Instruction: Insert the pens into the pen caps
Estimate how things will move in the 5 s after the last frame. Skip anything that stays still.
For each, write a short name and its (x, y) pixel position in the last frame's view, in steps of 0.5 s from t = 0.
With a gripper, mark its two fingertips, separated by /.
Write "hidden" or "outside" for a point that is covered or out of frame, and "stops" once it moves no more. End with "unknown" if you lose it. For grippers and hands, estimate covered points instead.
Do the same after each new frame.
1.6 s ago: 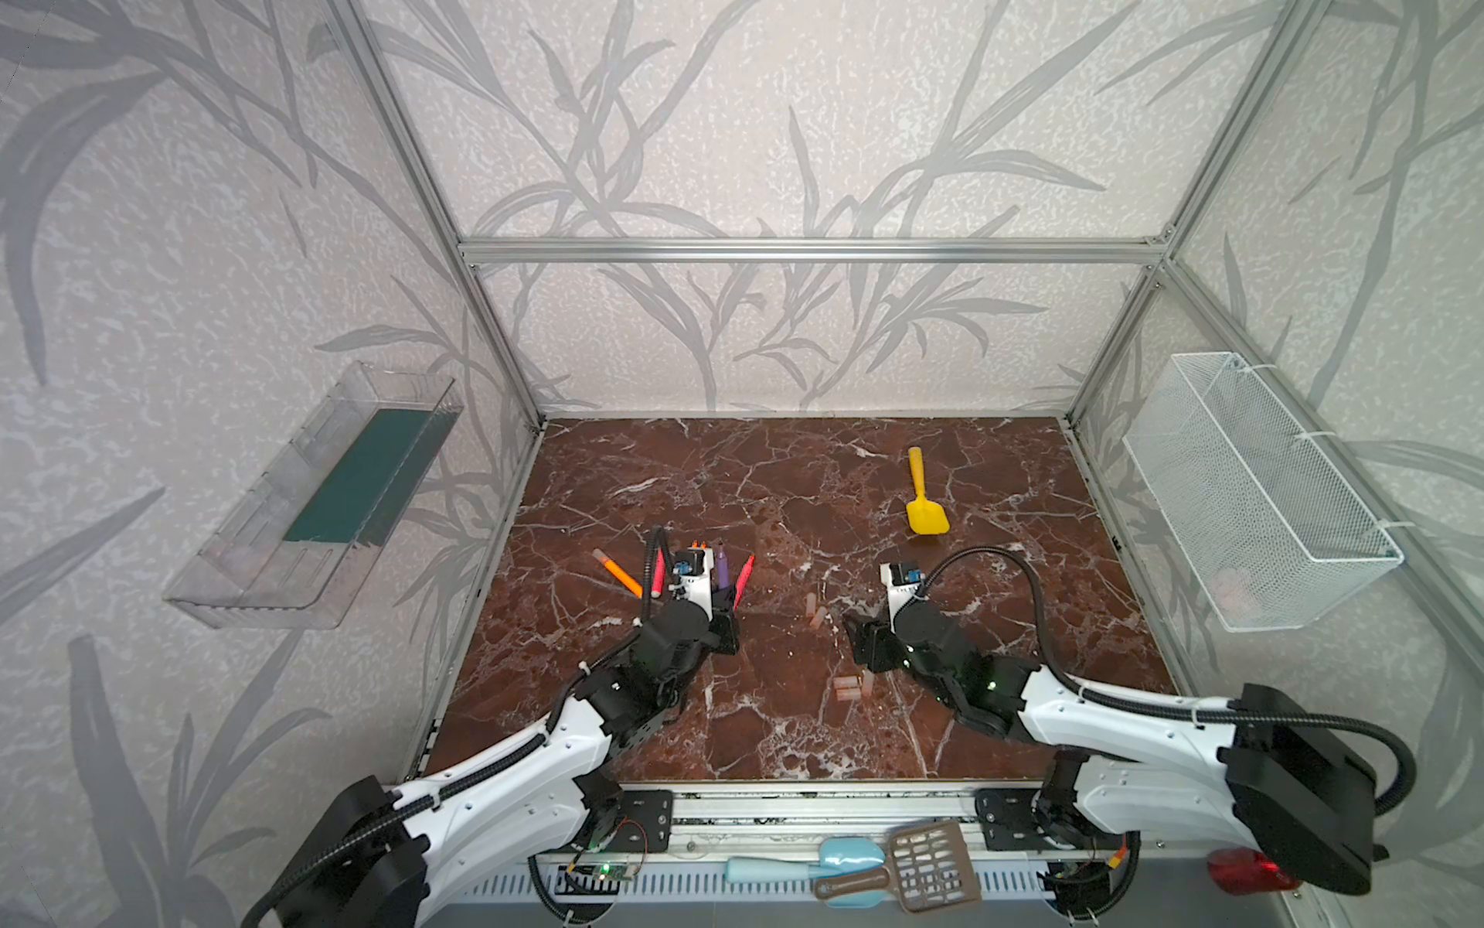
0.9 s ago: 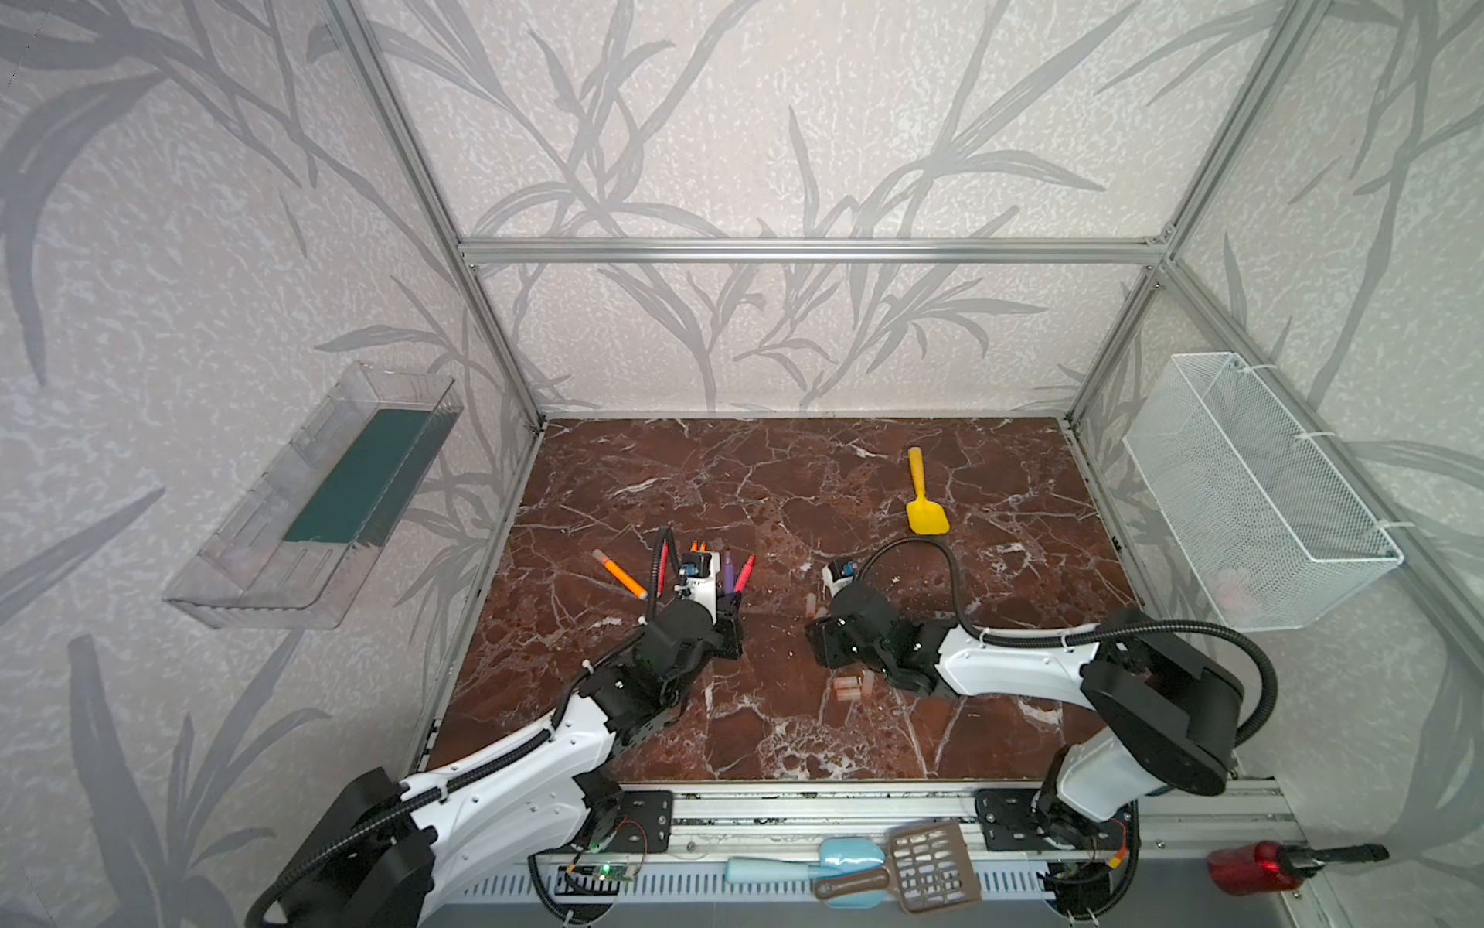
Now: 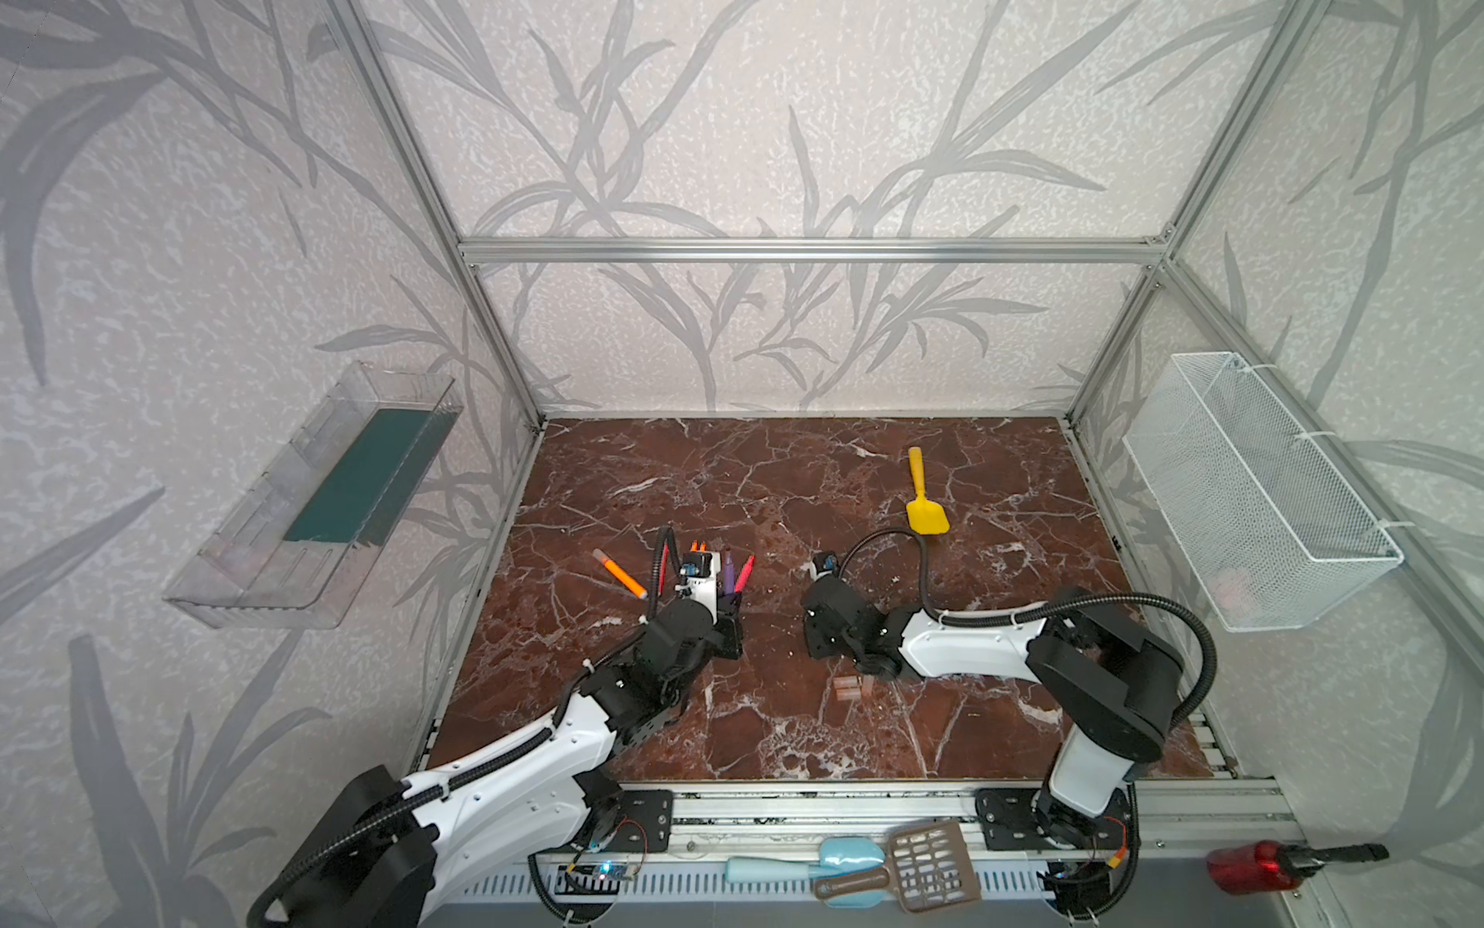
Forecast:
right gripper: (807, 631)/(826, 619) (814, 631)/(832, 619) (821, 631)/(839, 619) (819, 628)/(838, 617) (809, 624)/(827, 612) (812, 624)/(830, 612) (827, 628)/(846, 616) (832, 621)/(849, 612) (840, 608)/(854, 601) (844, 596)/(854, 589) (844, 594)/(853, 587)

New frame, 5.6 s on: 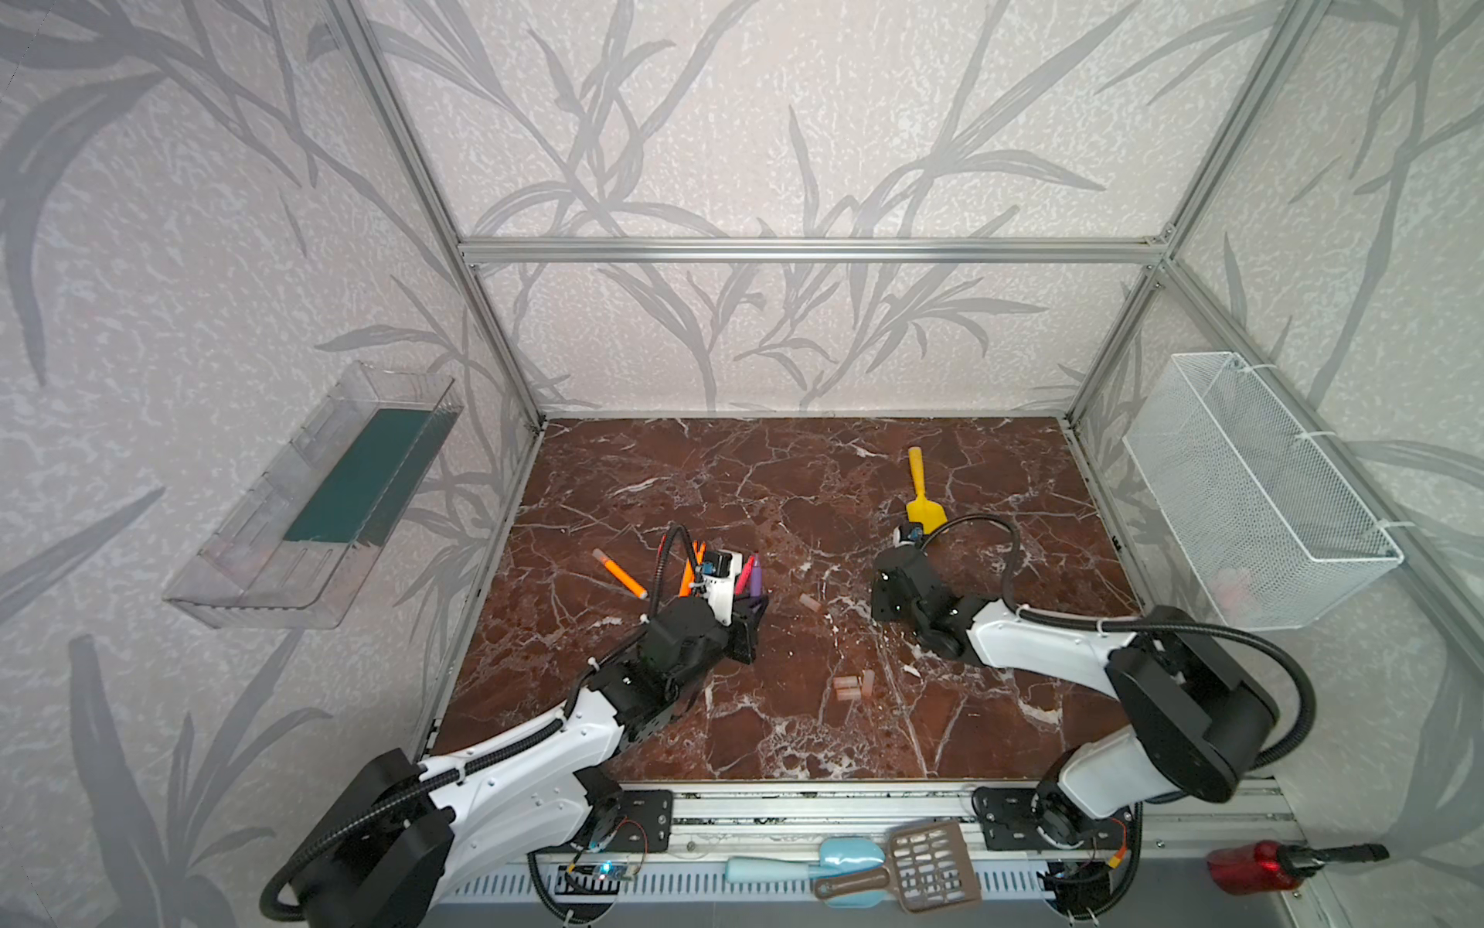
purple pen: (754, 589) (806, 607) (865, 629) (869, 625) (869, 621) (867, 616) (865, 611) (863, 606) (857, 601) (846, 593) (845, 610)
translucent pink pen cap: hidden hidden (907, 559) (880, 557) (874, 559) (872, 567) (873, 572) (869, 578) (861, 573) (851, 559) (855, 580)
left gripper: (744, 601)/(763, 603) (797, 618)/(815, 623) (853, 640)/(872, 647) (860, 635)/(879, 642) (860, 631)/(880, 638) (857, 628)/(876, 635) (855, 624)/(874, 631) (851, 622)/(872, 629) (846, 617)/(866, 623) (836, 607)/(855, 612) (834, 622)/(851, 629)
right gripper: (874, 601)/(883, 594) (892, 581)/(901, 571) (907, 559)/(914, 545) (880, 554)/(884, 540) (874, 554)/(878, 540) (872, 562)/(877, 548) (873, 567)/(878, 553) (869, 571)/(874, 557) (864, 576)/(869, 562) (862, 589)/(871, 576) (860, 590)/(869, 578)

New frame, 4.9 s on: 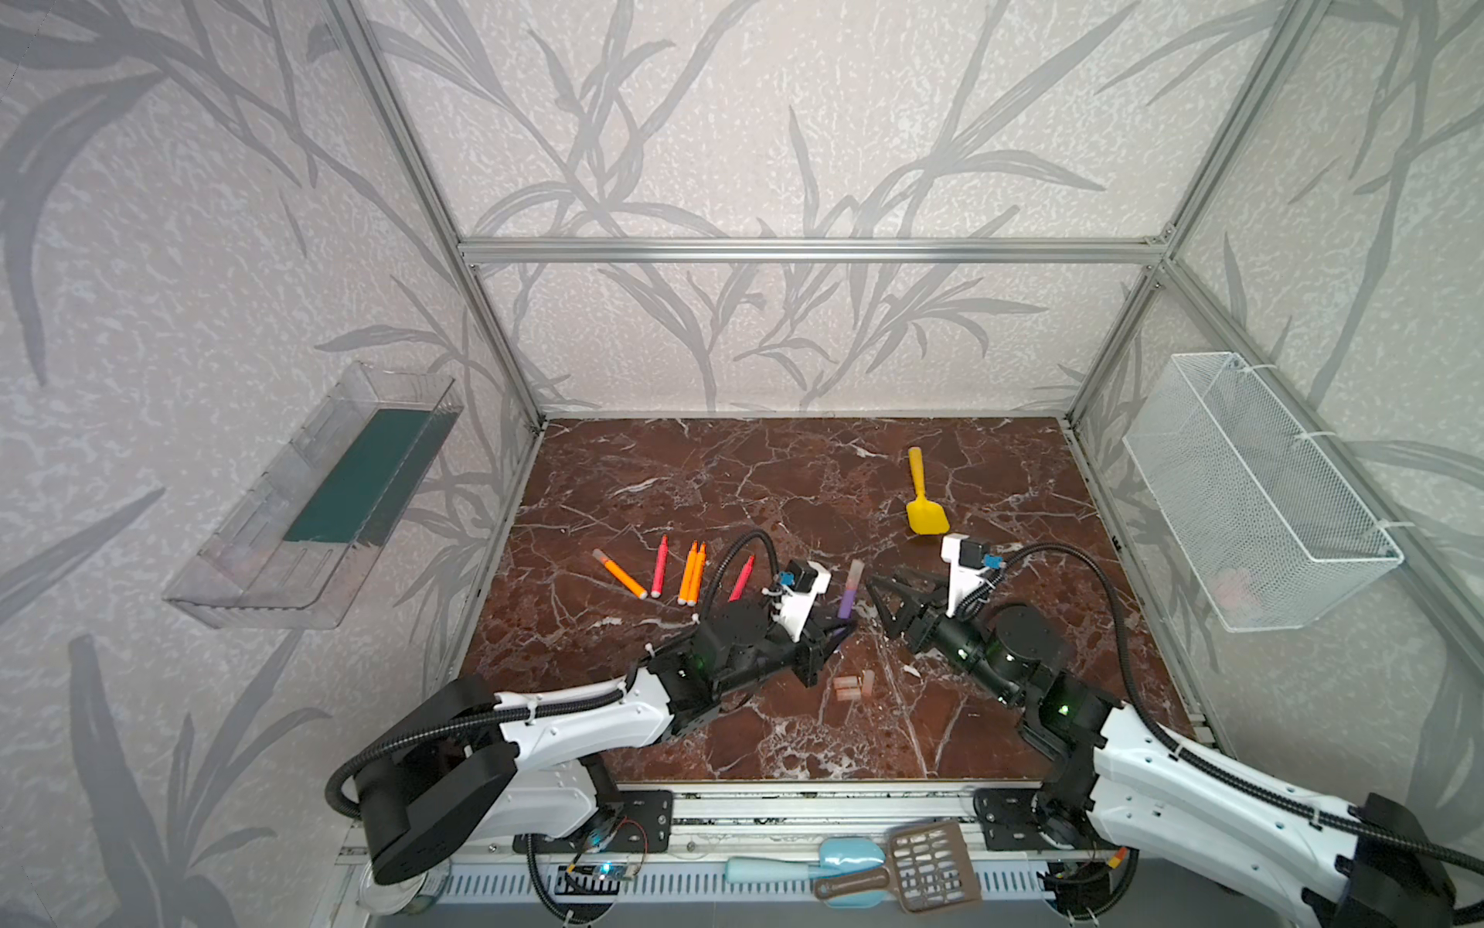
purple pen: (846, 603) (844, 620) (844, 622) (843, 622) (838, 622) (831, 622) (820, 624) (806, 619) (786, 614) stops
translucent pink pen cap: (856, 573) (854, 593) (856, 595) (854, 594) (850, 594) (845, 597) (839, 601) (826, 598) (804, 590) stops
left gripper: (835, 617)/(853, 624) (832, 630)/(849, 637) (832, 633)/(849, 640) (831, 633)/(847, 640) (827, 633)/(843, 640) (817, 631)/(833, 640) (806, 631)/(820, 640) (792, 626)/(806, 636) (772, 621)/(787, 630) stops
right gripper: (867, 589)/(876, 578) (848, 593)/(857, 579) (847, 595)/(856, 581) (847, 592)/(857, 578) (843, 591)/(852, 577) (836, 585)/(845, 574) (828, 590)/(839, 578) (820, 589)/(829, 577) (800, 583)/(807, 569) stops

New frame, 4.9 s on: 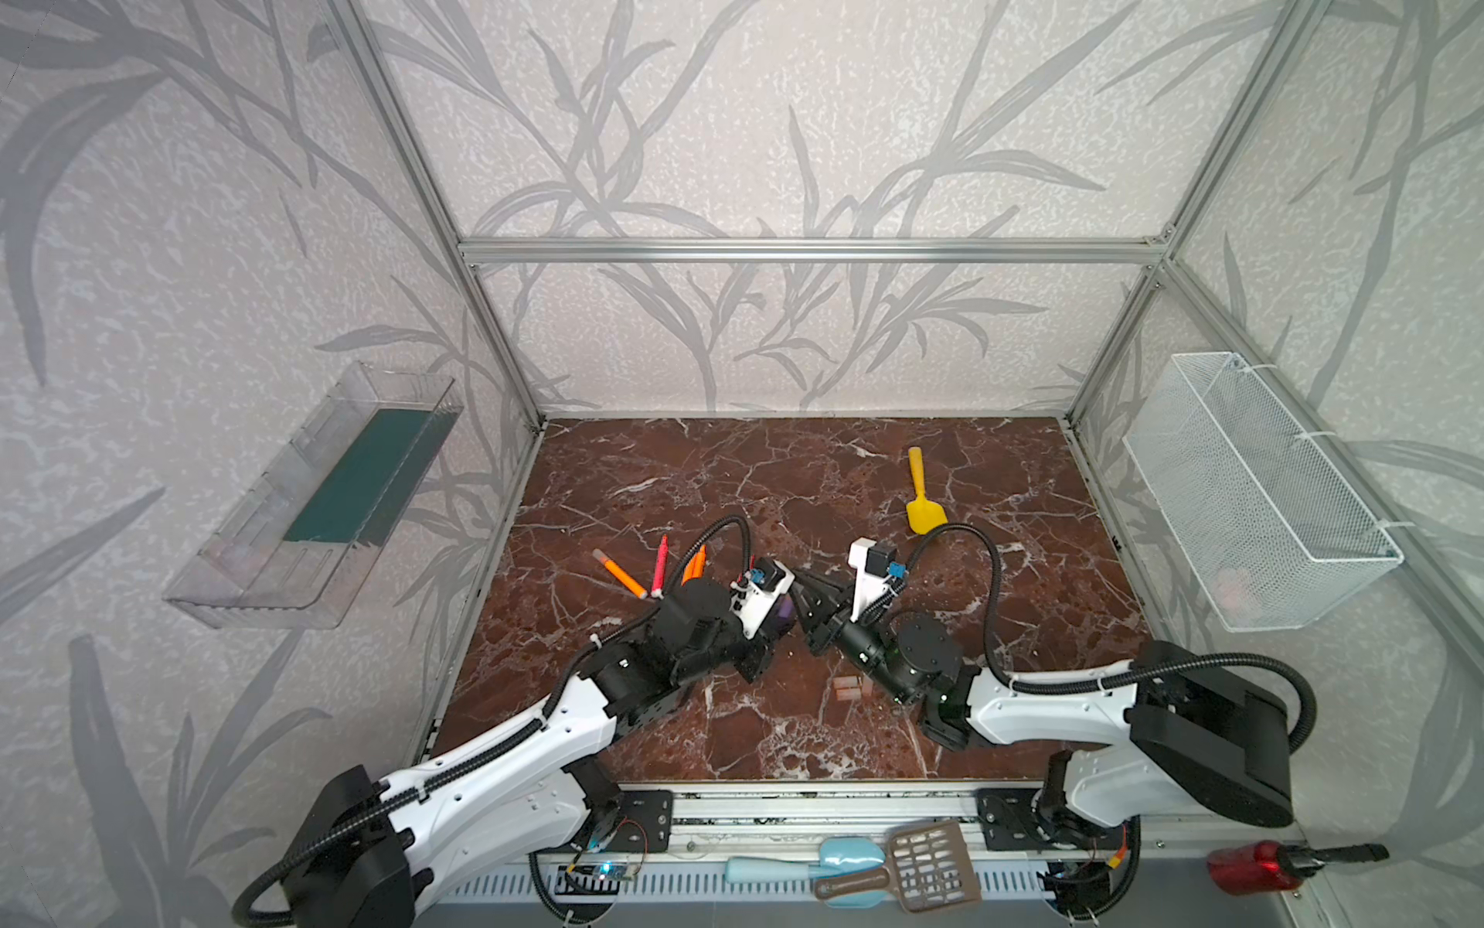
purple pen: (781, 610) (781, 608) (758, 554) hidden hidden (603, 582) (603, 582) (603, 580) hidden (601, 580) (601, 580)
translucent pink pen cap: (798, 592) (795, 587) (758, 527) hidden hidden hidden hidden hidden hidden (575, 564) (575, 564)
left gripper: (768, 617)/(784, 626) (768, 615)/(784, 624) (751, 564)/(772, 564) (672, 571)/(693, 575) (603, 578)/(619, 587) (598, 582)/(612, 592) (601, 573)/(610, 601) (596, 566)/(603, 596) (654, 548)/(677, 543) (742, 585)/(770, 589) (734, 591)/(764, 600)
right gripper: (791, 587)/(800, 573) (786, 582)/(793, 568) (802, 610)/(823, 603) (886, 592)/(895, 580) (946, 587)/(955, 573) stops

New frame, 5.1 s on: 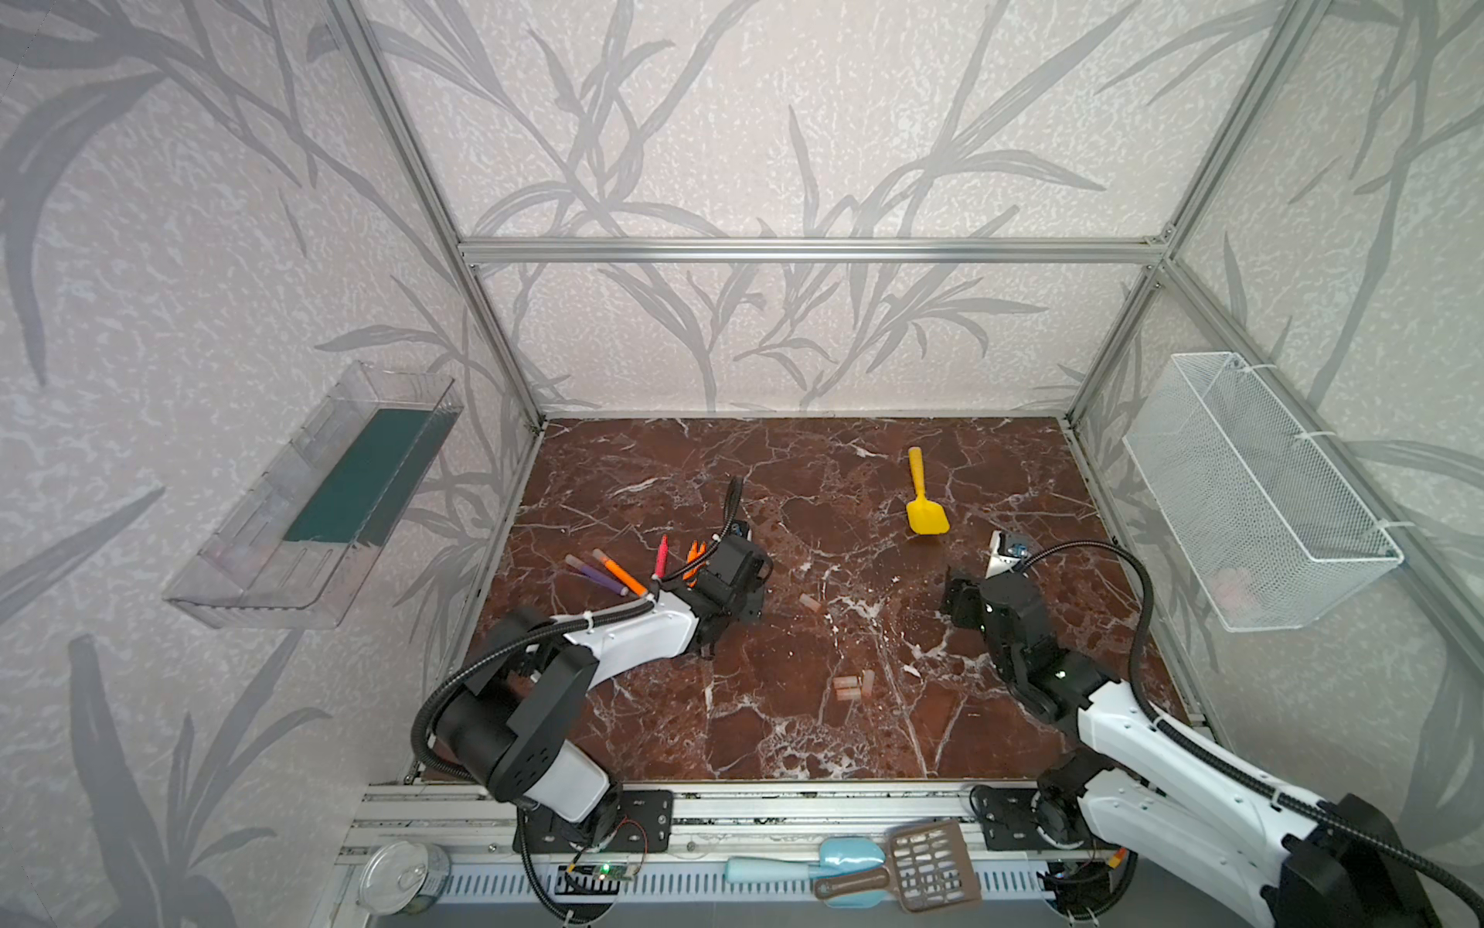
pink pen: hidden hidden hidden hidden hidden (781, 557) (801, 565) (808, 575) (813, 583) (807, 587) (803, 589)
left gripper: (733, 592)/(763, 601) (733, 599)/(761, 608) (728, 601)/(747, 609) (733, 598)/(747, 605) (746, 588)/(763, 595) (762, 581)/(778, 585) (782, 593)/(799, 598) (789, 600)/(805, 606) (793, 606)/(809, 613) stops
right gripper: (944, 594)/(953, 580) (941, 594)/(951, 580) (941, 594)/(951, 580) (941, 594)/(951, 580) (934, 595)/(943, 581) (878, 600)/(887, 589) (814, 594)/(823, 583) (808, 582)/(817, 570) stops

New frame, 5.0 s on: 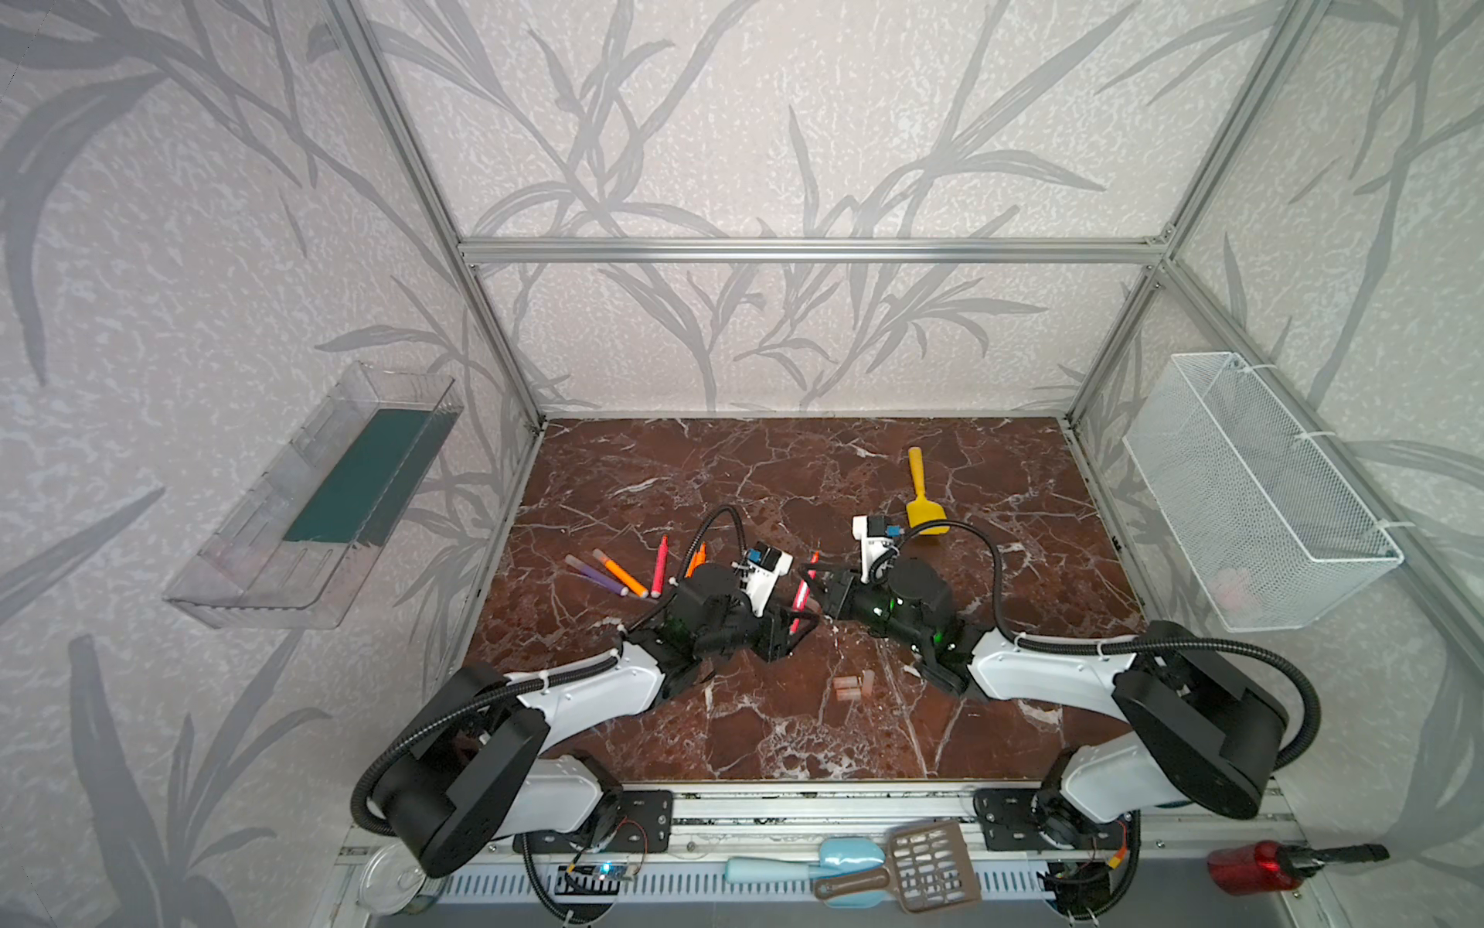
pink pen: (802, 589) (802, 589) (790, 582) (764, 578) (729, 581) (721, 578) (720, 578) (718, 579) (722, 584) (760, 601) (821, 622)
translucent pink pen cap: hidden hidden hidden (809, 603) (809, 603) hidden hidden hidden hidden hidden (893, 571)
left gripper: (788, 612)/(814, 619) (788, 607)/(812, 612) (778, 597)/(800, 600) (755, 592)/(775, 594) (722, 598)/(741, 598) (714, 596)/(735, 596) (713, 595)/(734, 595) (711, 596)/(732, 595) (715, 603)/(737, 601) (752, 617)/(774, 618) (809, 633)/(830, 640)
right gripper: (805, 578)/(814, 566) (803, 578)/(812, 566) (804, 580)/(813, 569) (811, 584)/(820, 572) (814, 595)/(826, 584) (796, 612)/(815, 602) (799, 614)/(814, 604) (804, 616)/(815, 609) (828, 609)/(839, 601) (865, 584)/(873, 574) (890, 566)/(897, 554)

